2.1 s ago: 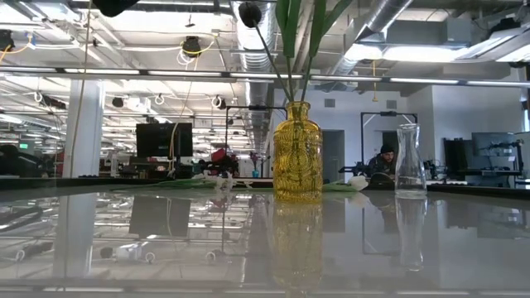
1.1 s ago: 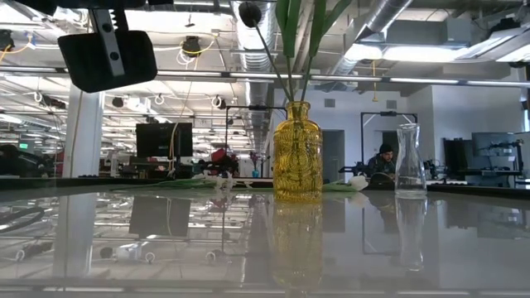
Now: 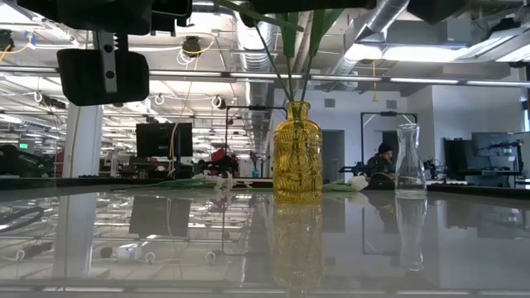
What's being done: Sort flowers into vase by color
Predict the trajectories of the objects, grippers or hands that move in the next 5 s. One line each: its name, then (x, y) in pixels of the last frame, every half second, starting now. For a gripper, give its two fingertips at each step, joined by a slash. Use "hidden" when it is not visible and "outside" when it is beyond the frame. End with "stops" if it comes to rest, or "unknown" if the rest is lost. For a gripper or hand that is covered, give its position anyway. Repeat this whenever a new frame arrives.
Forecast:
long leafy flower stem: (253, 12) (250, 6) (313, 12) hidden hidden hidden hidden hidden (253, 21) (255, 23) (260, 18)
robot's right gripper: (263, 10)/(256, 1) (263, 26)/(256, 16) (284, 18)/(283, 18) outside outside outside outside outside outside/(314, 28) (363, 54)/(357, 66) (364, 66)/(359, 75)

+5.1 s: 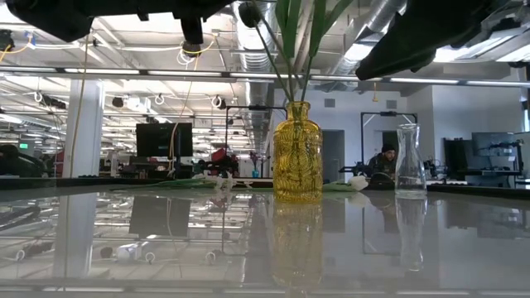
yellow glass vase: (298, 154) (298, 154) (298, 154) (297, 154) (296, 154) (295, 154) (287, 153) (276, 153) (272, 153) stops
long leafy flower stem: (261, 17) (256, 20) (259, 24) (263, 22) (267, 21) (267, 25) (261, 26) (261, 34) (259, 38) (255, 41) (255, 43)
robot's left gripper: outside (254, 1)/(254, 1) (255, 4)/(255, 4) (256, 13)/(256, 13) (274, 6)/(274, 6) (273, 19)/(273, 19) (271, 29)/(271, 29) (271, 50)/(271, 50) (275, 68)/(275, 67) (258, 83)/(260, 71) (240, 54)/(236, 37)
robot's right gripper: (365, 67)/(360, 75) (365, 68)/(361, 76) (360, 69)/(357, 77) (343, 94)/(341, 98) (336, 125)/(336, 126) (330, 125)/(328, 128) (322, 119)/(321, 122) (312, 99)/(311, 104) (304, 127)/(303, 131) (305, 121)/(303, 125) (306, 120)/(304, 125)

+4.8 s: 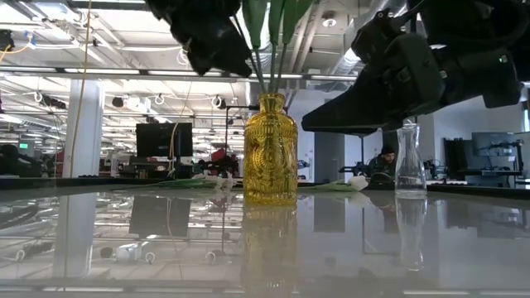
sprig of small white flowers: (189, 183) (189, 183) (189, 183) (189, 183) (189, 183) (189, 183) (192, 166) (197, 139) (202, 111) (229, 93) (261, 77)
robot's left gripper: (250, 72)/(249, 57) (212, 41)/(205, 21) (153, 18)/outside (123, 14)/outside outside (153, 109)/(154, 105) (154, 167)/(163, 167) (149, 193)/(155, 194) (180, 135)/(180, 135) (207, 106)/(207, 106) (241, 94)/(241, 94)
robot's right gripper: (304, 121)/(303, 125) (314, 108)/(311, 114) (336, 101)/(332, 107) (335, 97)/(331, 104) (350, 110)/(343, 116) (379, 98)/(365, 109) (367, 102)/(357, 114) (374, 116)/(363, 126) (372, 112)/(362, 123) (335, 136)/(333, 141) (300, 109)/(301, 113)

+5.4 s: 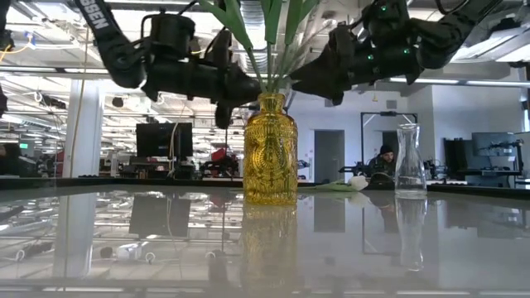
sprig of small white flowers: (287, 65) (294, 55) (297, 50) (305, 50) (347, 46) (400, 38) (406, 54) (406, 83) (405, 116) (400, 114) (397, 113)
robot's left gripper: (272, 91)/(272, 91) (288, 72)/(288, 72) (293, 69)/(293, 69) (291, 75)/(292, 70) (243, 119)/(248, 111) (210, 116)/(215, 107) (211, 117)/(215, 107) (211, 117)/(215, 107) (209, 122)/(213, 112) (202, 114)/(196, 98) (117, 56)/(75, 18)
robot's right gripper: (291, 74)/(292, 85) (289, 64)/(291, 77) (287, 54)/(289, 68) (288, 64)/(289, 66) (339, 55)/(339, 56) (396, 57)/(397, 57) (402, 79)/(403, 79) (402, 93)/(408, 96) (414, 78)/(424, 86) (443, 49)/(442, 74) outside/(444, 37)

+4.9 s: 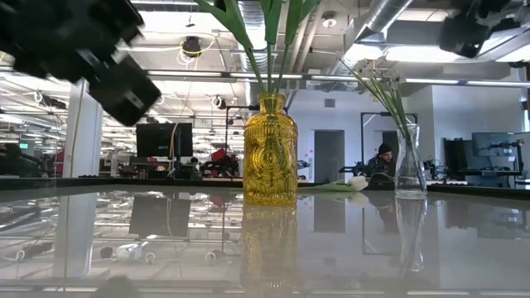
sprig of small white flowers: hidden hidden hidden hidden (48, 130) (59, 99) (96, 76) (166, 18) (198, 39) (220, 47) (223, 40)
robot's left gripper: (134, 73)/(102, 40) outside outside outside outside (104, 113)/(104, 113) (136, 83)/(136, 83) (197, 14)/(197, 14) (227, 37)/(227, 37) (250, 46)/(250, 46) (256, 39)/(256, 39)
robot's right gripper: (457, 3)/(444, 42) outside/(484, 34) outside outside outside/(485, 67) (489, 41)/(440, 61) (385, 47)/(363, 37) (311, 13)/outside (286, 19)/outside (281, 40)/(276, 16) (273, 43)/(269, 23)

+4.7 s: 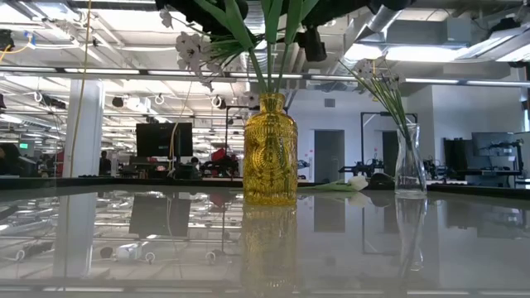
sprig of small white flowers: (225, 47) (221, 36) (217, 25) hidden hidden (423, 26) (425, 39) (425, 52) (416, 70) (396, 103) (387, 110)
robot's left gripper: (255, 43)/(255, 43) (256, 40)/(256, 39) (256, 33)/(259, 21) (217, 31)/(221, 24) (199, 61)/(202, 52) (201, 62)/(203, 52) (202, 60)/(204, 50) (202, 61)/(204, 52) (202, 60)/(204, 51) (200, 67)/(202, 58) (200, 68)/(202, 59)
robot's right gripper: (279, 40)/(275, 16) (268, 40)/(266, 27) (268, 36)/(268, 34) outside outside (420, 26)/(421, 27) (418, 70)/(419, 71) (414, 76)/(415, 77) (405, 93)/(406, 94) (392, 95)/(398, 99) (386, 104)/(394, 104)

